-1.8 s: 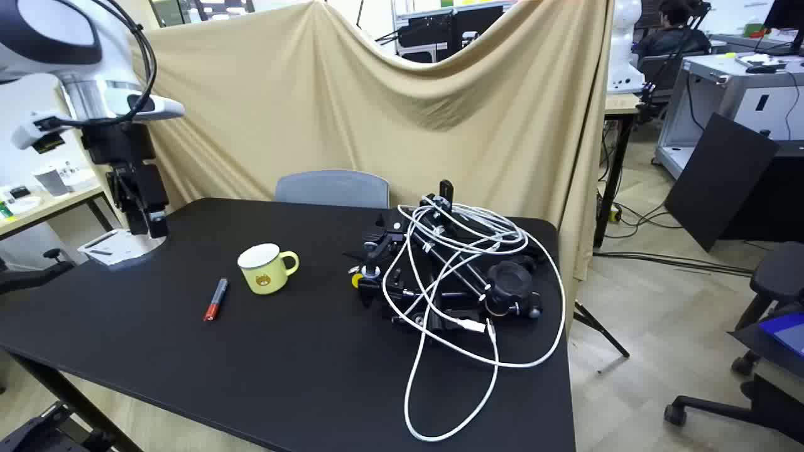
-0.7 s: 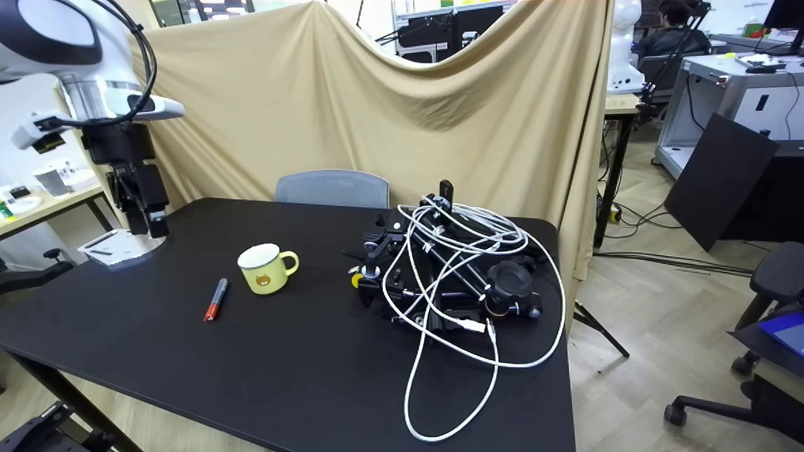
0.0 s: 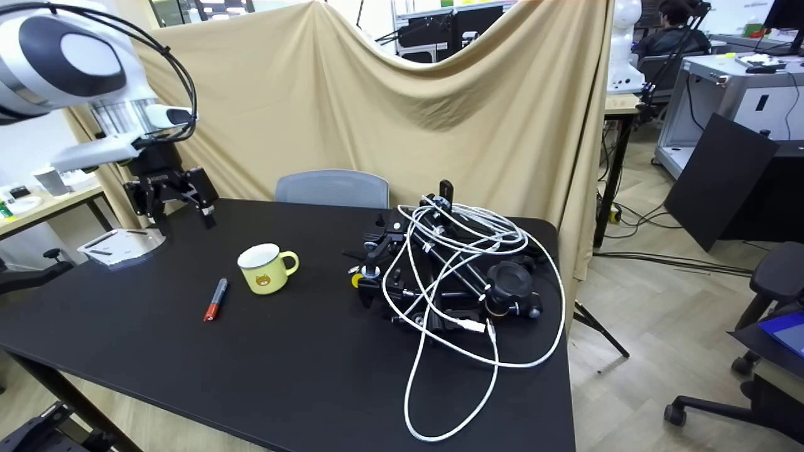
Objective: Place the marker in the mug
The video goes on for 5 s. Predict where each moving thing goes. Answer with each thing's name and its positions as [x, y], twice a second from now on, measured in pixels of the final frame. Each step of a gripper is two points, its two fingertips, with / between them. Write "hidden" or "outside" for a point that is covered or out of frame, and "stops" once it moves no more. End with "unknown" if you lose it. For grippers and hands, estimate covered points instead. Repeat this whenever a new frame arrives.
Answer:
gripper: [211, 227]/[172, 233] [226, 236]/[183, 246] [214, 236]/[173, 248] [208, 257]/[167, 269] [219, 274]/[178, 285] [230, 286]/[190, 296] [233, 284]/[193, 294] [232, 281]/[193, 291] [226, 286]/[187, 297] [225, 292]/[196, 300] [221, 296]/[212, 299]

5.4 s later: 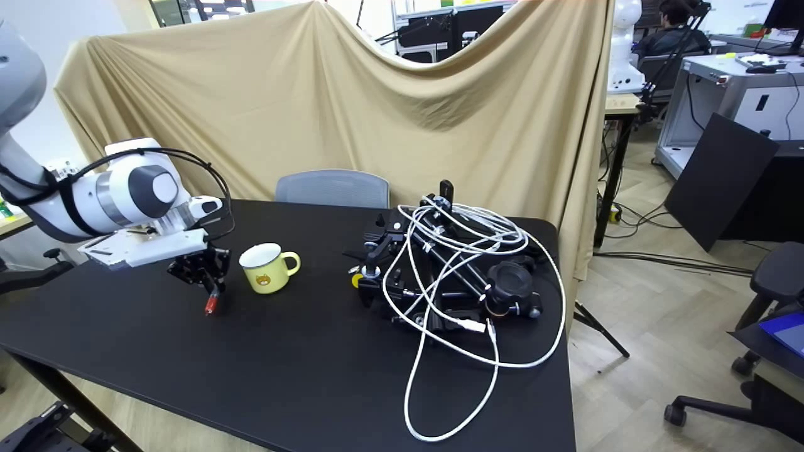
gray marker with red cap: [215, 293] [217, 261] [218, 229] [242, 214] [242, 218] [249, 214] [256, 208] [256, 218] [255, 224] [257, 230] [263, 250]
gripper: [223, 289]/[214, 291] [213, 256]/[205, 259] [225, 224]/[217, 227] [249, 210]/[242, 213] [249, 215]/[242, 218] [258, 197]/[252, 200] [262, 204]/[255, 206] [260, 214]/[254, 216] [257, 219]/[251, 221] [260, 228]/[254, 229] [264, 232]/[252, 236]

